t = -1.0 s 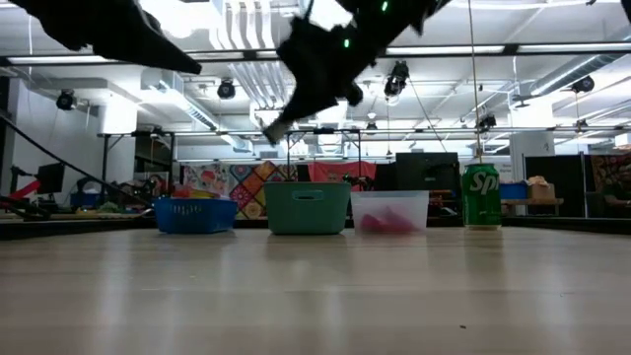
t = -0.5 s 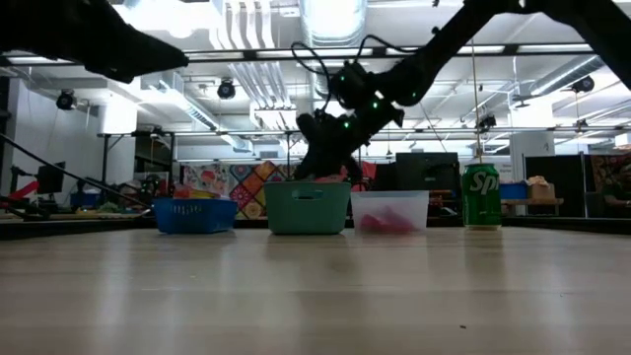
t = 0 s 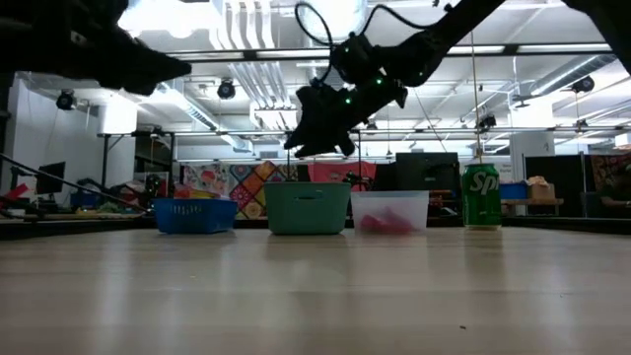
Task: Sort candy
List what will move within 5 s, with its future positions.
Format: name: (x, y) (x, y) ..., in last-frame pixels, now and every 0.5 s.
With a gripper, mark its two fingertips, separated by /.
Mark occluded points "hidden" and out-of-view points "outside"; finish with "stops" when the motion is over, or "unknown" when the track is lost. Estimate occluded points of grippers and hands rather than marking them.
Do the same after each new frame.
robot's left gripper: (189, 67)/(189, 67) (158, 79)/(158, 79) (141, 57)/(141, 57) (165, 118)/(165, 118) (165, 128)/(165, 128) (166, 131)/(166, 131) stops
robot's right gripper: (289, 150)/(298, 156) (322, 115)/(325, 122) (404, 98)/(401, 105) (441, 89)/(437, 97) (463, 77)/(455, 83) (501, 99)/(491, 103) (519, 91)/(505, 93) (501, 92)/(494, 101) (493, 100)/(488, 107) stops

